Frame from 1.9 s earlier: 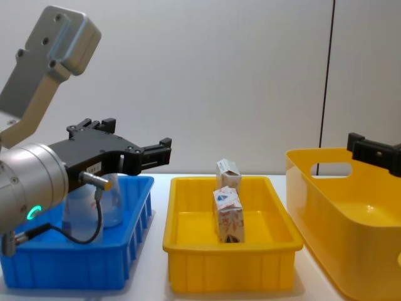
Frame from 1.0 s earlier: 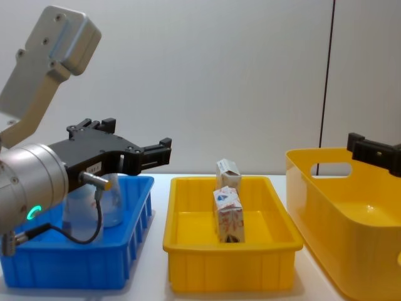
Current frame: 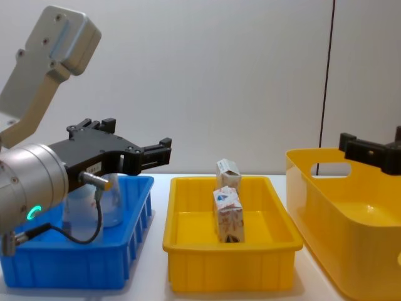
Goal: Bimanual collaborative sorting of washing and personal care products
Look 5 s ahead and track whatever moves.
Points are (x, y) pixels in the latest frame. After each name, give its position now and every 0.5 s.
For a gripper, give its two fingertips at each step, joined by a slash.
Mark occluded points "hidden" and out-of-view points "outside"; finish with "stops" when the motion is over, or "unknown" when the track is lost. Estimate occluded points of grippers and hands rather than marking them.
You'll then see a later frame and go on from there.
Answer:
white carton with red pattern: (229, 221) (229, 221) (229, 221) (229, 221) (229, 221) (229, 221) (228, 221) (227, 222) (218, 224) (218, 198) (248, 155)
right gripper: (343, 142)/(400, 135) (312, 144)/(365, 138) (277, 150)/(329, 146) (249, 160)/(296, 158) (219, 167)/(264, 166) (195, 174)/(241, 174) (188, 187)/(235, 186) (192, 203)/(237, 200) (202, 206)/(222, 203) (206, 169)/(224, 167) (236, 127)/(255, 126)

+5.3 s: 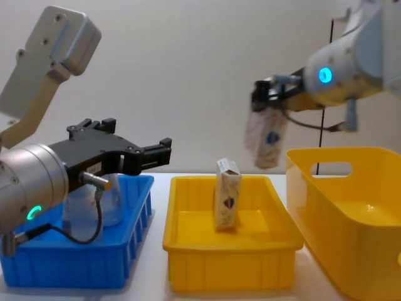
white carton with red pattern: (266, 130) (339, 134) (380, 186) hidden hidden hidden hidden hidden hidden hidden hidden
left gripper: (110, 126)/(167, 150) (110, 126)/(167, 150) (110, 126)/(167, 150) (110, 126)/(167, 150) (110, 126)/(166, 150) (101, 125)/(158, 147) (81, 125)/(139, 142) (62, 140)/(121, 150) (54, 156)/(112, 162) (55, 171)/(107, 174) (67, 181)/(99, 184)
right gripper: (254, 102)/(273, 101) (325, 104)/(345, 103) (368, 111)/(390, 109) (377, 114)/(400, 112) (377, 111)/(400, 109) stops

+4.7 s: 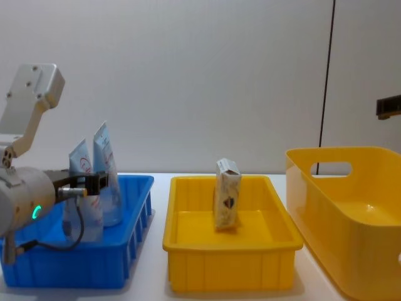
light blue and white tube: (83, 201) (83, 202) (81, 183) (100, 119) (150, 91) (200, 63) (243, 41) (257, 43) (272, 45) stops
left gripper: (58, 177)/(104, 179) (73, 184)/(95, 187) (71, 162)/(95, 166) (85, 97)/(108, 99) (139, 66)/(159, 66) (193, 34)/(209, 34) (238, 10)/(252, 8) (252, 14)/(268, 12) (266, 19)/(284, 16) stops
right gripper: (379, 109)/(400, 108) (379, 109)/(400, 108) (379, 109)/(400, 108) (379, 109)/(400, 108) (379, 109)/(400, 108) (379, 109)/(400, 108) (376, 109)/(400, 107) (363, 106)/(400, 104) (349, 104)/(400, 100) (338, 95)/(392, 86) (340, 77)/(393, 64)

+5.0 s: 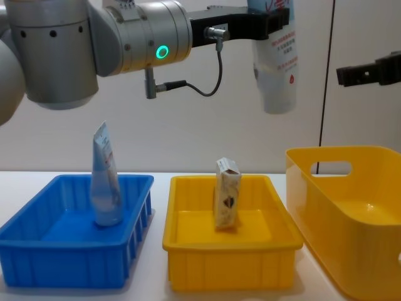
light blue and white tube: (274, 46) (274, 46) (274, 46) (274, 46) (274, 46) (273, 46) (268, 48) (262, 48) (284, 46) (338, 50) (387, 80)
left gripper: (269, 19)/(286, 17) (269, 19)/(286, 17) (269, 19)/(286, 17) (269, 19)/(286, 17) (269, 19)/(286, 17) (269, 19)/(286, 17) (267, 19)/(288, 16) (258, 15)/(298, 18) (254, 13)/(304, 19) stops
right gripper: (340, 77)/(393, 64) (333, 77)/(384, 59) (308, 91)/(353, 70) (288, 94)/(328, 71) (266, 92)/(306, 70) (252, 90)/(287, 70) (244, 85)/(266, 73) (242, 81)/(259, 72) (268, 77)/(285, 68) (323, 79)/(342, 71) (369, 95)/(391, 88)

